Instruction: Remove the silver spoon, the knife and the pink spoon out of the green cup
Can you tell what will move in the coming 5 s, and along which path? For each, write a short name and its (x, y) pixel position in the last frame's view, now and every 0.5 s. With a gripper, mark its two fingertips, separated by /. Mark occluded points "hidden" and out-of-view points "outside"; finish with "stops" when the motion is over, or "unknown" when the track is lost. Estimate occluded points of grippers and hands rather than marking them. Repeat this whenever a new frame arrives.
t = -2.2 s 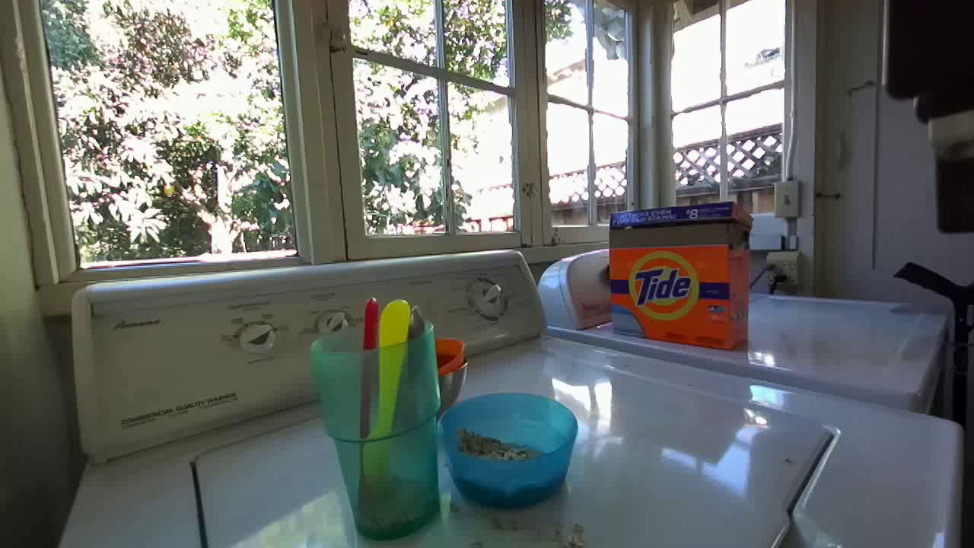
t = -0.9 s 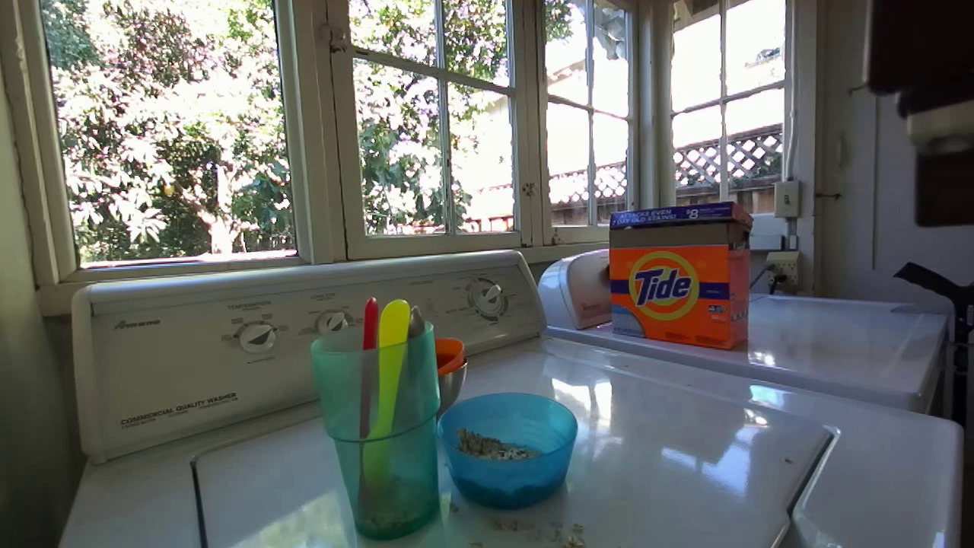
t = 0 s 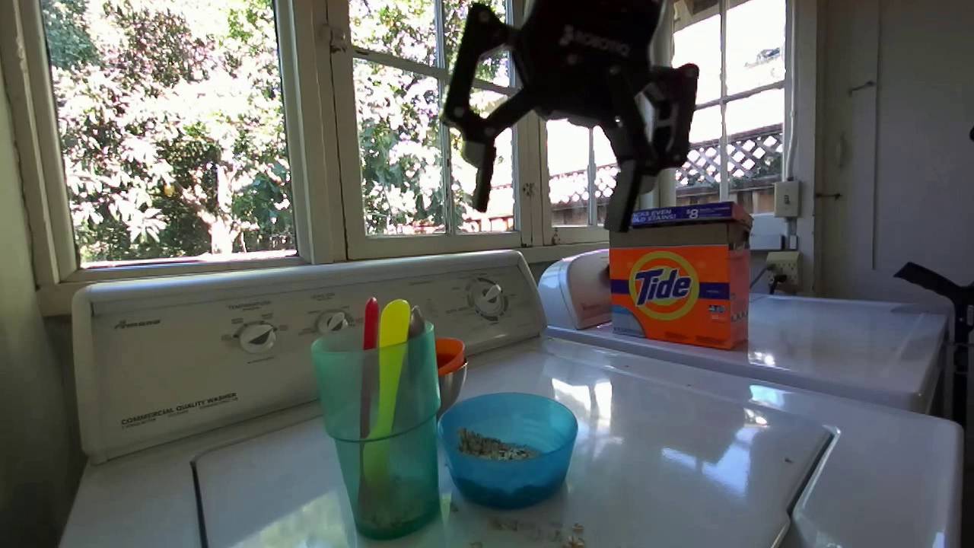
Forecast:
pink plastic spoon: (367, 402) (367, 402) (365, 401) (353, 402) (344, 406) stops
gripper: (608, 233)/(482, 215) (532, 237)/(410, 218) (532, 294)/(408, 284) (487, 292)/(368, 279) (436, 287)/(343, 274) (415, 318)/(388, 316) (462, 285)/(390, 285) (457, 286)/(406, 289) (479, 279)/(382, 284) (536, 274)/(421, 291) (494, 294)/(401, 304)

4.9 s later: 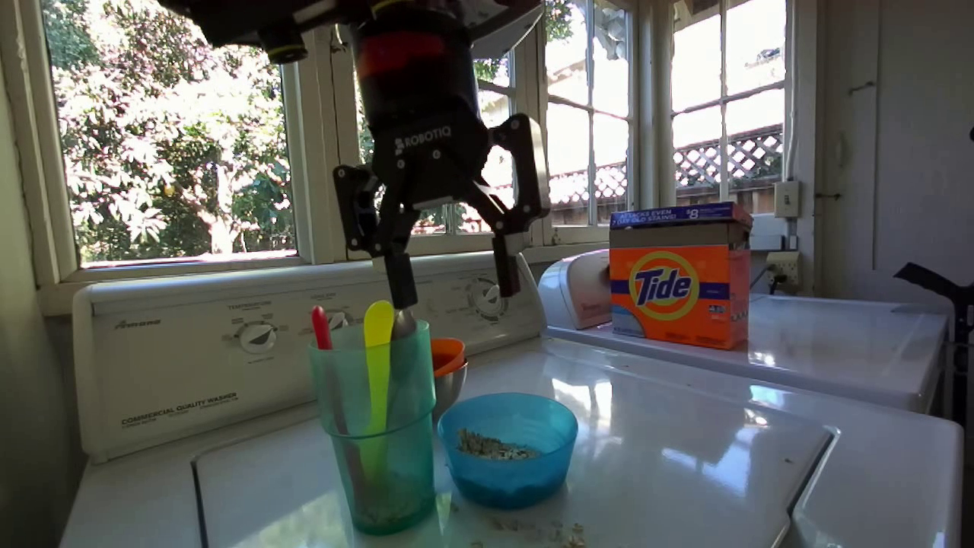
silver spoon: (387, 406) (378, 405) (385, 406) (385, 406) (384, 406) (377, 403) (372, 395) (375, 348) (410, 260) (479, 258) (542, 261)
green plastic cup: (377, 428) (374, 426) (374, 426) (374, 426) (374, 426) (368, 426) (364, 423) stops
gripper: (506, 295)/(410, 307) (468, 295)/(383, 302) (452, 273)/(370, 279) (442, 320)/(378, 323) (413, 339)/(399, 340) (409, 337)/(399, 338) (403, 326)/(399, 327) (405, 287)/(401, 287) (448, 144)/(444, 144) (524, 116)/(521, 116) (566, 230)/(563, 230)

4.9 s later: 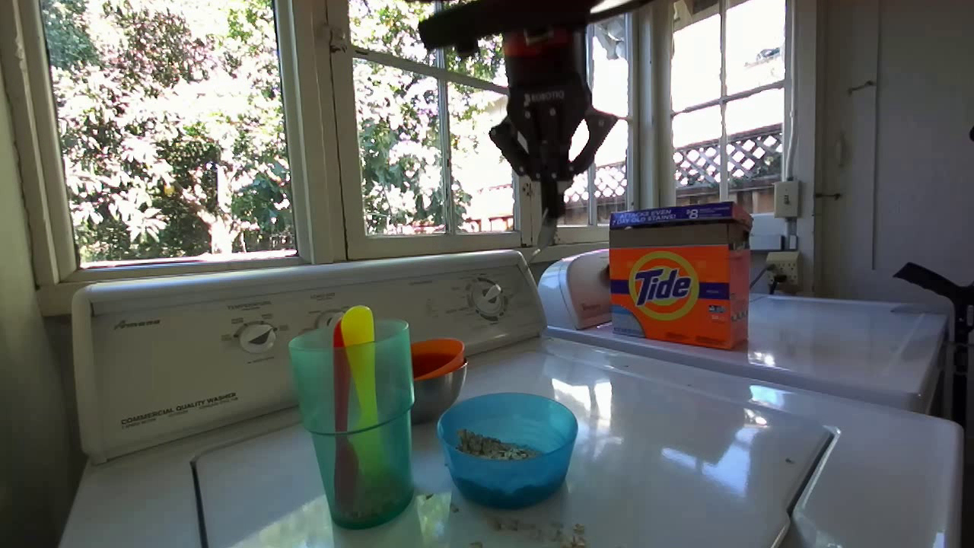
silver spoon: (539, 256) (561, 294) (583, 333) (603, 370) (595, 383) stops
gripper: (557, 217)/(554, 217) (615, 273)/(612, 272) (620, 354)/(618, 353) (597, 377)/(596, 375) (574, 406)/(565, 396) (606, 306)/(571, 289) (579, 155)/(509, 144) (492, 181)/(375, 150) (445, 337)/(310, 301) (417, 325)/(304, 297) (421, 343)/(338, 325)

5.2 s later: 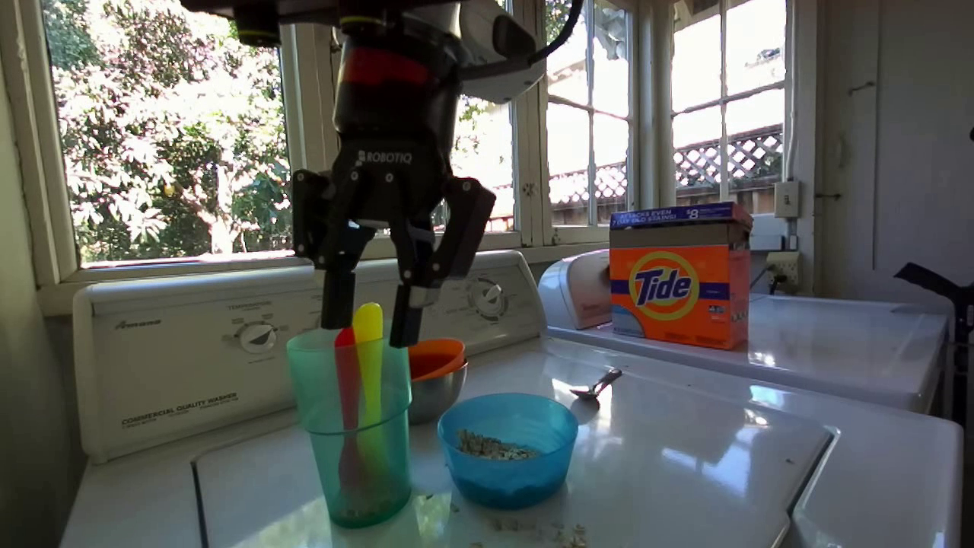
yellow plastic knife: (373, 399) (372, 398) (372, 398) (372, 380) (378, 293) (384, 206) (413, 174) (477, 223) (540, 272) (568, 323) (596, 374)
pink plastic spoon: (350, 413) (348, 412) (347, 411) (348, 411) (360, 408) (373, 406) stops
green plastic cup: (355, 422) (355, 422) (355, 422) (357, 421) (370, 418) (382, 416) stops
gripper: (403, 345)/(337, 330) (388, 337)/(330, 323) (432, 326)/(338, 308) (406, 342)/(366, 334) (385, 322)/(373, 320) (388, 211)/(377, 210) (463, 80)/(454, 79) (523, 208)/(514, 207) (545, 278)/(536, 276) (574, 336)/(566, 335) (590, 380)/(577, 377)

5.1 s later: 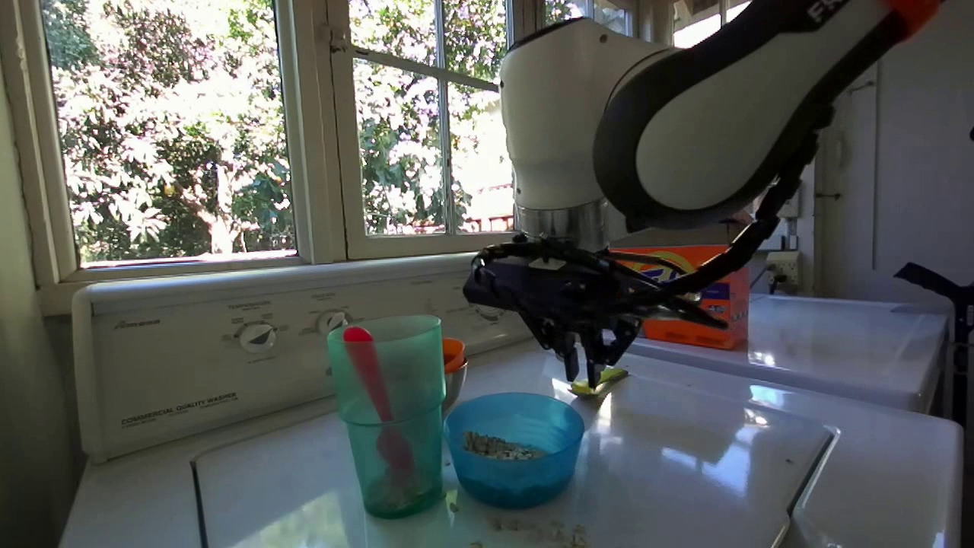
yellow plastic knife: (600, 381) (613, 386) (626, 391) stops
gripper: (593, 385)/(575, 381) (595, 372)/(536, 355) (590, 284)/(507, 271) (551, 181)/(449, 177) (541, 187)/(447, 188) (475, 251)/(410, 245) (430, 304)/(391, 285) (400, 333)/(372, 307) (394, 314)/(374, 287) (380, 327)/(380, 298) (372, 364)/(379, 332)

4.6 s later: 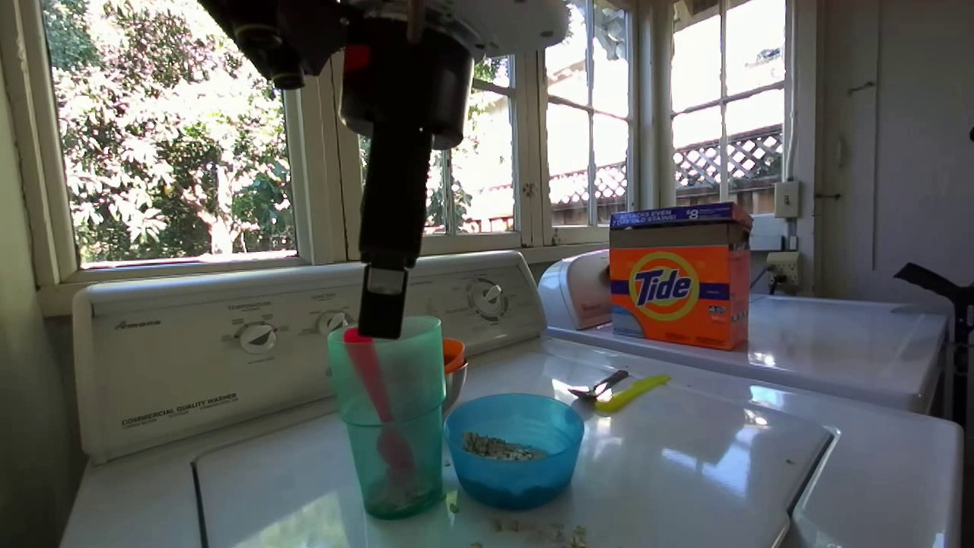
pink plastic spoon: (380, 405) (380, 405) (380, 405) (380, 405) (382, 405) (385, 402) (391, 399) (402, 400) (401, 402) (386, 401) (373, 388)
green plastic cup: (390, 414) (390, 414) (390, 414) (390, 414) (390, 414) (388, 412) (392, 420) (399, 428) (400, 433) (392, 440) (387, 448)
gripper: (380, 335)/(382, 304) (368, 363)/(377, 331) (345, 353)/(358, 326) (334, 358)/(344, 339) (342, 348)/(351, 333) (354, 337)/(357, 332) (361, 329)/(363, 325) (368, 334)/(370, 330) (371, 331)/(370, 327) (364, 325)/(363, 321) (355, 309)/(354, 306)

